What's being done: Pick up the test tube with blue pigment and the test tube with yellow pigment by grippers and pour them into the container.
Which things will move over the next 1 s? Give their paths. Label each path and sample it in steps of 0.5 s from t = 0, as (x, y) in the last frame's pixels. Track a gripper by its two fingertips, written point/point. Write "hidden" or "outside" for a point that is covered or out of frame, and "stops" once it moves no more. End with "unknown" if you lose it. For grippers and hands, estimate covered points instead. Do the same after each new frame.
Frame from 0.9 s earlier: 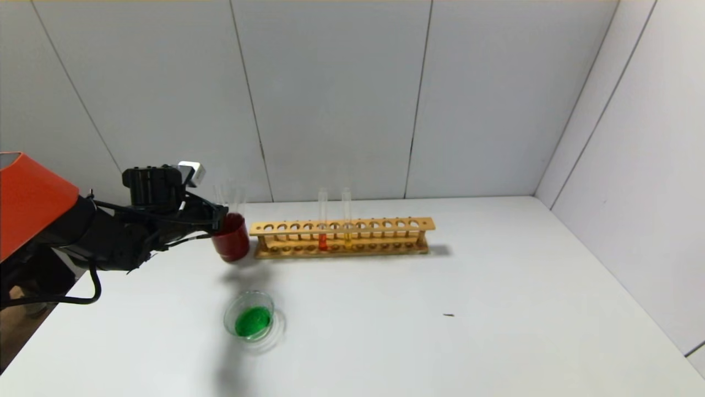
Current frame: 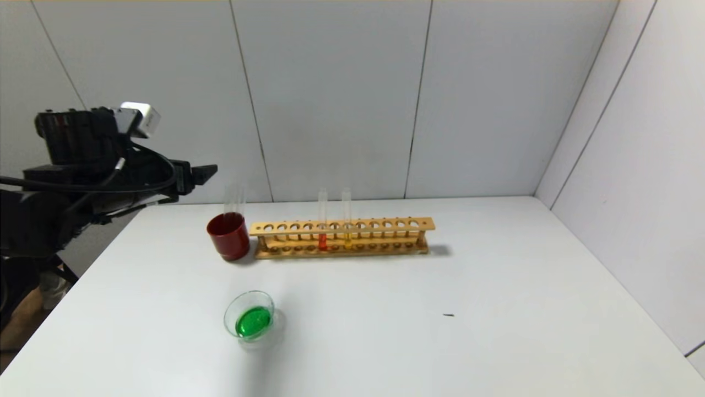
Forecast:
robot's left gripper: (165, 161)/(214, 165) (19, 114)/(101, 120) outside

